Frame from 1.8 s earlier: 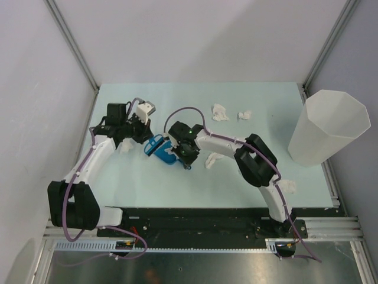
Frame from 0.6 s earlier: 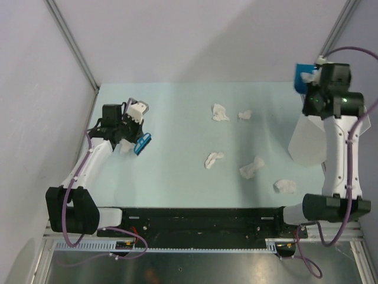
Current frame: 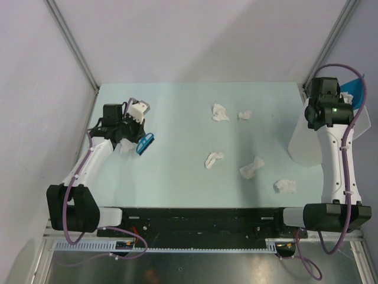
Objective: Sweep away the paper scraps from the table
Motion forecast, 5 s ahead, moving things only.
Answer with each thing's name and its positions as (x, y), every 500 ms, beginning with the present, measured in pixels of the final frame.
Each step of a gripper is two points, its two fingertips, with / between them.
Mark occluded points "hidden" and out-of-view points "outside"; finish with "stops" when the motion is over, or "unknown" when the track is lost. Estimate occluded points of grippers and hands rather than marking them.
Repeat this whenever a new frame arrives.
blue hand brush: (145, 144) (146, 141) (142, 140) (138, 140) (115, 144) (118, 147) (132, 152) (150, 155) (139, 150) (131, 149) (137, 159)
blue dustpan: (350, 96) (354, 102) (315, 77) (260, 59) (180, 137) (172, 156) (170, 165) (168, 164) (172, 154) (192, 133) (247, 98)
crumpled white paper scrap: (126, 146) (126, 146) (126, 146) (126, 146) (126, 146) (126, 146) (142, 152) (165, 162) (169, 152) (189, 130) (244, 95)
robot's left gripper: (144, 134)/(144, 134) (145, 132)/(145, 132) (144, 132)/(145, 132) (136, 131)/(137, 132) (116, 133)/(116, 133) (114, 137)/(114, 137) (142, 140)/(143, 140) (149, 143)/(149, 143) (136, 136)/(136, 136) (130, 138)/(130, 138) (136, 149)/(136, 149)
robot's right gripper: (350, 126)/(351, 126) (366, 128)/(366, 128) (371, 110)/(371, 110) (279, 90)/(279, 90) (199, 152)/(199, 152) (191, 178)/(191, 178) (189, 177)/(189, 177) (187, 177)/(187, 176) (187, 173)/(187, 173) (205, 148)/(205, 148) (254, 120)/(254, 120)

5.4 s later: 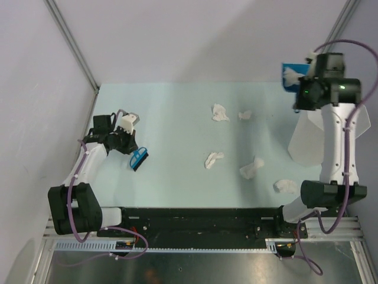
blue hand brush: (139, 159) (139, 159) (139, 160) (140, 160) (140, 161) (143, 160) (178, 156) (252, 168) (284, 181) (256, 163) (228, 147)
blue dustpan: (297, 80) (335, 88) (360, 97) (348, 100) (344, 106) (352, 80) (311, 70) (323, 81) (316, 86) (299, 88) (282, 90)
long white paper scrap: (252, 168) (252, 168) (252, 168) (252, 168) (252, 168) (252, 168) (252, 168) (252, 168) (249, 167) (232, 159) (215, 152)
flat white paper scrap: (285, 186) (285, 186) (285, 186) (285, 186) (285, 186) (285, 186) (285, 186) (285, 186) (284, 185) (275, 179) (266, 174)
robot's left gripper: (137, 148)/(137, 148) (138, 148)/(138, 148) (138, 149)/(138, 149) (138, 150)/(138, 150) (138, 151)/(138, 151) (139, 151)/(139, 151) (171, 139)/(172, 139) (257, 161)/(257, 161) (293, 172)/(293, 172) (275, 165)/(275, 166) (222, 134)/(222, 134)
robot's right gripper: (298, 107)/(298, 107) (348, 131)/(348, 131) (367, 127)/(368, 127) (360, 123)/(360, 123) (360, 131)/(360, 131) (364, 106)/(364, 106) (306, 106)/(306, 106) (317, 113)/(318, 114) (313, 118)/(314, 118) (303, 120)/(304, 120) (287, 121)/(288, 121)

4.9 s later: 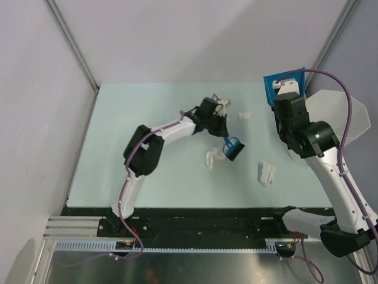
blue hand brush: (233, 148) (227, 146) (253, 160) (258, 168) (228, 146) (201, 129) (187, 134) (181, 144) (181, 144) (181, 144) (179, 148)
blue dustpan: (285, 89) (274, 92) (276, 93) (280, 95) (266, 104) (232, 136) (215, 167) (209, 171) (208, 173) (206, 174) (209, 177)
twisted white paper scrap: (209, 160) (200, 154) (200, 154) hidden (198, 154) stops
long white paper scrap: (219, 153) (205, 147) (206, 143) (205, 143) (196, 144) (187, 140) (189, 141) (190, 142) stops
flat white paper scrap: (268, 173) (263, 174) (262, 174) (262, 175) hidden (199, 136) stops
robot's left gripper: (228, 137)/(228, 137) (215, 129)/(215, 129) (267, 156)/(267, 156) (266, 162)/(266, 162) (219, 131)/(219, 131) (203, 108)/(203, 109) (182, 129)/(182, 129) (183, 136)/(183, 136) (193, 141)/(193, 141) (184, 135)/(184, 135) (178, 137)/(178, 137)
robot's right gripper: (289, 121)/(290, 121) (280, 122)/(281, 122) (283, 122)/(283, 122) (288, 126)/(288, 126) (277, 129)/(277, 129) (246, 153)/(246, 153) (232, 188)/(232, 188) (225, 186)/(226, 186) (220, 185)/(220, 185) (224, 189)/(224, 188) (228, 193)/(229, 193)

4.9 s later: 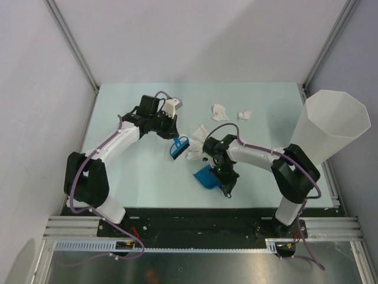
blue hand brush: (179, 147) (180, 150) (181, 152) (181, 152) (186, 153) (193, 157) (189, 154) (169, 132) (164, 148) (167, 150) (167, 148)
blue dustpan: (209, 178) (208, 173) (208, 173) (210, 171) (210, 170) (206, 166) (205, 161) (207, 149) (243, 103) (315, 83) (354, 98)
twisted white paper scrap: (196, 154) (196, 154) (196, 153) (196, 153) (199, 158) (204, 165) (207, 164) (211, 153) (242, 111) (307, 87) (351, 99)
long white paper scrap: (193, 144) (191, 143) (191, 143) (191, 143) (192, 147) (194, 154) (199, 150) (203, 136) (239, 92) (313, 66) (345, 82)
robot's left gripper: (178, 135)/(178, 136) (179, 138)/(179, 138) (179, 140)/(180, 140) (180, 140)/(180, 140) (180, 129)/(180, 130) (190, 141)/(190, 141) (190, 141)/(190, 141) (163, 121)/(163, 121) (159, 136)/(159, 136) stops
robot's right gripper: (227, 194)/(228, 194) (220, 191)/(229, 185) (218, 191)/(234, 184) (222, 190)/(223, 189) (223, 184)/(223, 184) (224, 183)/(224, 182) (221, 177)/(221, 177) (226, 166)/(226, 166) (255, 128)/(255, 128) (312, 111)/(312, 111) (359, 125)/(359, 125)

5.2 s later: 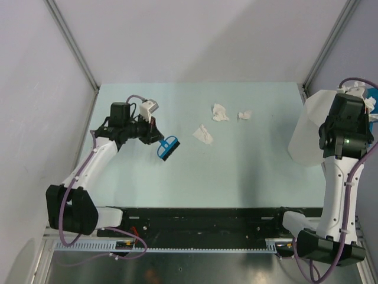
blue hand brush: (168, 148) (167, 146) (168, 144) (182, 135) (227, 117) (246, 111) (249, 113) hidden (219, 131) hidden hidden
blue dustpan: (371, 105) (370, 110) (354, 91) (324, 59) (281, 48) (276, 72) (263, 78) (255, 82) (252, 90) (255, 98) (250, 115)
flat white paper scrap: (203, 134) (203, 134) (203, 134) (203, 134) (203, 134) (203, 134) hidden (203, 135) (198, 136) (196, 137) (194, 140)
crumpled white paper scrap: (220, 113) (220, 113) (220, 113) (220, 113) (220, 113) (220, 113) hidden hidden hidden (216, 116) (213, 125)
small white paper scrap: (245, 115) (245, 115) (245, 115) (245, 115) (245, 115) (245, 115) hidden hidden (207, 151) stops
robot's left gripper: (163, 137)/(163, 137) (162, 136)/(162, 136) (162, 136)/(162, 136) (177, 121)/(177, 121) (227, 108)/(227, 108) (248, 103)/(249, 103) (249, 103)/(249, 103) (240, 124)/(240, 124) (219, 140)/(219, 140) (222, 80)/(222, 80) (224, 118)/(224, 118)
robot's right gripper: (371, 138)/(371, 138) (377, 136)/outside (374, 118)/(375, 118) (339, 91)/(339, 91) (291, 62)/(291, 62) (280, 101)/(280, 101) (268, 104)/(268, 104) (264, 108)/(264, 108) (259, 119)/(259, 119) (262, 125)/(262, 125) (256, 137)/(256, 137)

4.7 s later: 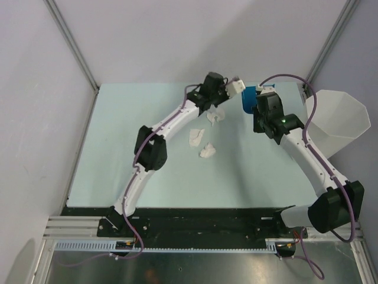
blue hand brush: hidden hidden (191, 128) (195, 134) (200, 142) (203, 150) (191, 137) (184, 128) (187, 136) (190, 143) (193, 148)
blue dustpan: (258, 101) (243, 128) (233, 152) (225, 159) (217, 165) (215, 158) (220, 151) (226, 136) (246, 113) (265, 97) (290, 89)
flat white paper scrap: (196, 137) (191, 143) (183, 148) (183, 149) (184, 152) (185, 161) stops
crumpled white paper scrap: (216, 116) (210, 134) (203, 140) (204, 143) (206, 149) (214, 162) (218, 156) (225, 141) (243, 119) (261, 103) (284, 96)
small white paper scrap: (207, 151) (207, 151) (207, 154) (207, 153) (208, 155) (215, 169) (219, 163) (224, 149) (241, 127) (257, 110) (279, 102)
robot's left gripper: (223, 95)/(223, 95) (217, 128)/(217, 128) (199, 126)/(199, 126) (194, 122)/(194, 122) (205, 138)/(205, 139) (205, 141)/(205, 141) (192, 121)/(192, 121) (188, 121)/(188, 121) (190, 129)/(190, 129) (195, 136)/(195, 136) (196, 139)/(196, 139)
robot's right gripper: (259, 125)/(259, 125) (251, 149)/(251, 149) (242, 170)/(243, 170) (233, 192)/(234, 192) (227, 182)/(227, 182) (224, 176)/(224, 176) (229, 179)/(229, 179) (235, 157)/(235, 157) (250, 133)/(251, 133) (267, 127)/(267, 127) (285, 115)/(285, 115)

